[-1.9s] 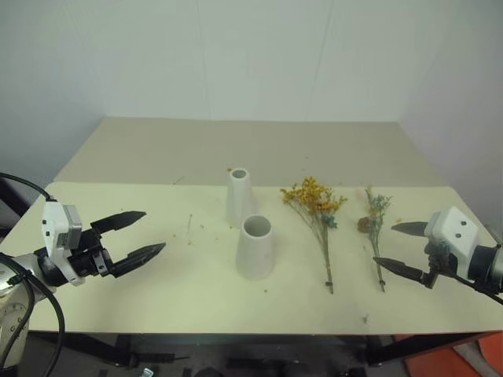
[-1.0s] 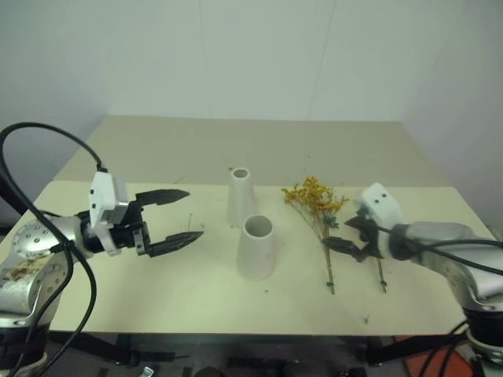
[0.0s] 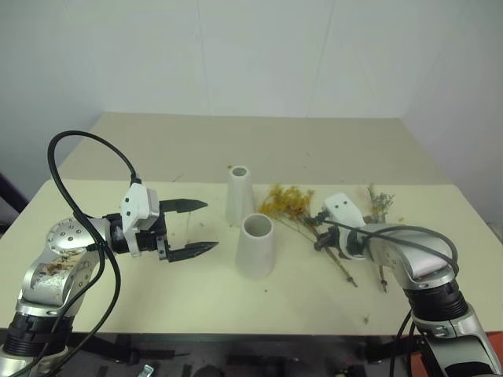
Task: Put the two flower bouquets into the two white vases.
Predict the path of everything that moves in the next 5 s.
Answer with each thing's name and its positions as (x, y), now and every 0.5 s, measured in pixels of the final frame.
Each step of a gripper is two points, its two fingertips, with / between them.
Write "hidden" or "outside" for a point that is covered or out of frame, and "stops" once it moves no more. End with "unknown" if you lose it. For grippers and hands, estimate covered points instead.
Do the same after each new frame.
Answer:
yellow flower bouquet: (303, 223) (300, 150) (297, 78) (259, 58) (234, 68) (221, 78) (221, 88) (225, 98) (229, 107) (232, 114) (236, 121)
left gripper: (207, 204)/(219, 243) (190, 199)/(205, 235) (173, 193)/(192, 226) (161, 191)/(182, 222) (159, 194)/(181, 224) (160, 195)/(183, 225) (160, 196)/(183, 225) (160, 196)/(182, 225) (158, 196)/(180, 225) (166, 197)/(186, 229) (174, 198)/(192, 232)
right gripper: (307, 221)/(315, 243) (297, 162)/(300, 175) (288, 102)/(286, 106) (253, 90)/(249, 91) (234, 102)/(230, 104) (229, 111)/(225, 112) (232, 117)/(224, 121) (236, 123)/(223, 129) (244, 129)/(222, 138) (285, 146)/(263, 162) (326, 163)/(304, 186)

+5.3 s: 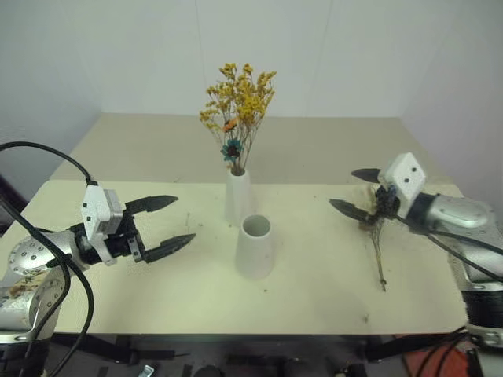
green bouquet with pine cone: (375, 231) (376, 230) (376, 229) (378, 196) (403, 123) (382, 99) (318, 117) (274, 147) (259, 181) (248, 204) (248, 204)
left gripper: (178, 198)/(196, 234) (196, 205)/(209, 245) (209, 212)/(217, 256) (210, 212)/(218, 255) (205, 208)/(214, 249) (202, 208)/(213, 248) (202, 210)/(214, 249) (201, 211)/(215, 250) (200, 209)/(213, 248) (194, 208)/(208, 246) (173, 214)/(189, 250)
right gripper: (351, 173)/(329, 200) (369, 198)/(350, 221) (376, 221)/(363, 238) (374, 209)/(367, 224) (375, 154)/(370, 162) (344, 137)/(339, 139) (288, 157)/(283, 159) (256, 171)/(247, 180) (295, 182)/(280, 203) (343, 199)/(327, 233) (391, 234)/(380, 271)

